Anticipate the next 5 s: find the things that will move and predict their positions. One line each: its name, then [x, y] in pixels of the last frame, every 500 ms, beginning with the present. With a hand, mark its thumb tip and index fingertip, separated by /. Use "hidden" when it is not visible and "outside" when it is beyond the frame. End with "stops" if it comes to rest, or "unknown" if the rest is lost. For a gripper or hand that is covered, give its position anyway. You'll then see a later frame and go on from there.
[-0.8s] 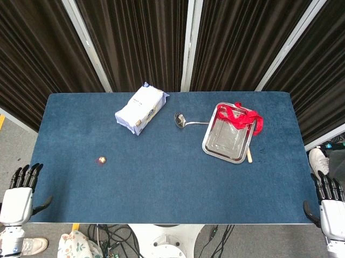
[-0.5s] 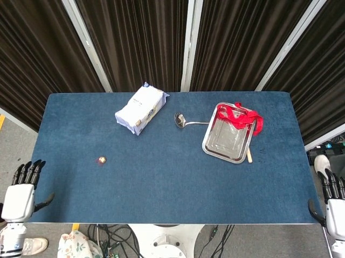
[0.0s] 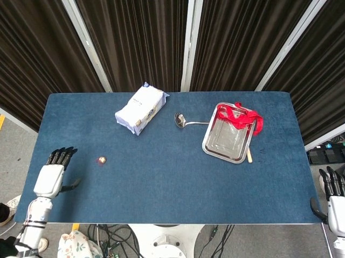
small golden bell with red string: [102, 160] [102, 160] [102, 160] [102, 160] [102, 160] [102, 160] [102, 160] [102, 160] [102, 159] [88, 147] [98, 150]
left robot hand: [80, 180]/[77, 149] [92, 169]/[90, 142] [98, 166]/[98, 148] [100, 163]/[101, 152] [101, 162]/[102, 155] [101, 162]/[102, 157] [102, 162]/[102, 158] [102, 161]/[102, 158] [102, 160]/[102, 157] [88, 150]/[87, 147] [96, 152]/[95, 149]

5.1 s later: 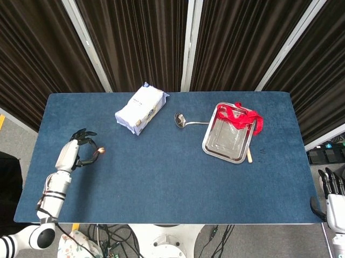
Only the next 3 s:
small golden bell with red string: [101, 150] [94, 153] [105, 163] [109, 165] stops
left robot hand: [99, 152]/[97, 149] [95, 155]/[93, 152] [107, 162]/[106, 161] [111, 165]/[109, 163] [111, 166]/[110, 164] [108, 167]/[109, 158] [101, 168]/[100, 142]

